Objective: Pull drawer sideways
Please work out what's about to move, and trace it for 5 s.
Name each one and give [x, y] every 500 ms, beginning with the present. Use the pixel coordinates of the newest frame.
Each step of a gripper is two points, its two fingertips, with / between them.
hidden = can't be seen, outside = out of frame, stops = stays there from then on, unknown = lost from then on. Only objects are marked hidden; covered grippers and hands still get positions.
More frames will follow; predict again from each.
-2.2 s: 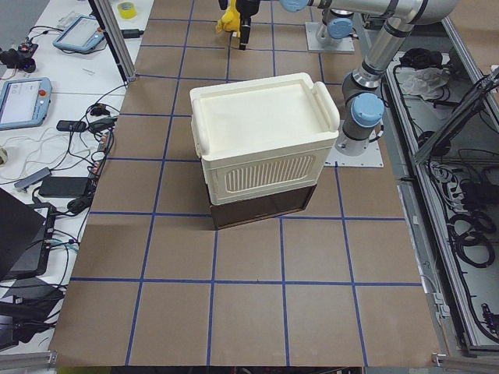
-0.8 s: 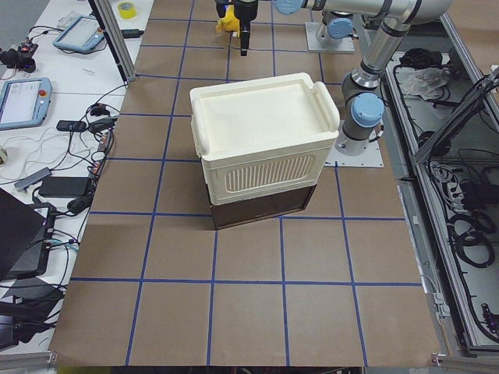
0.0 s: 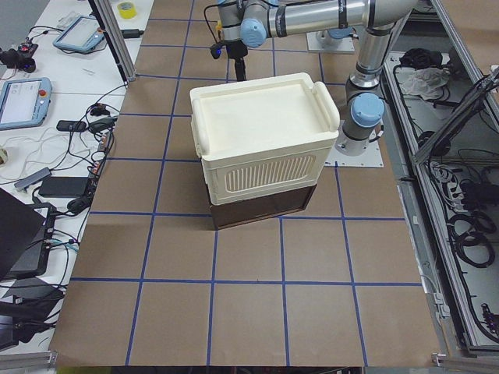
black robot gripper: [242, 84]/[242, 80] [240, 100]/[240, 96] [238, 117]/[238, 112] [237, 127]/[237, 122] [237, 130]/[237, 126] [237, 134]/[237, 129] [237, 135]/[237, 130] [237, 135]/[237, 131] [237, 135]/[237, 132] [237, 134]/[237, 132] [237, 131]/[237, 128]

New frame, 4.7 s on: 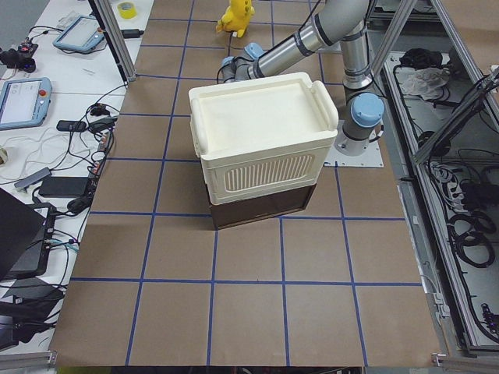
black robot gripper: [237, 134]/[237, 132] [238, 128]/[238, 126] [238, 126]/[238, 124] [239, 124]/[239, 122] [239, 120]/[239, 118] [240, 119]/[240, 117] [240, 118]/[240, 115] [240, 116]/[240, 114] [240, 116]/[240, 113] [240, 115]/[240, 111] [240, 113]/[240, 108]

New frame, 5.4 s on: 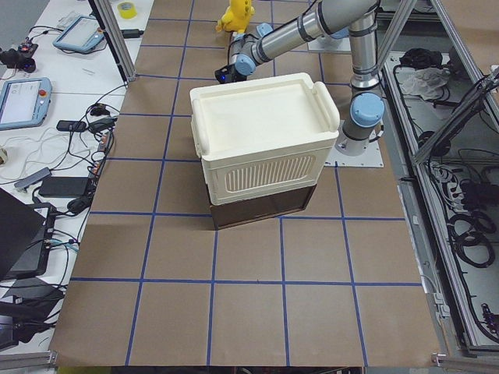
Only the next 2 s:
black robot gripper: [239, 111]/[239, 106] [238, 85]/[239, 80] [237, 59]/[239, 55] [238, 46]/[240, 42] [240, 45]/[241, 41]

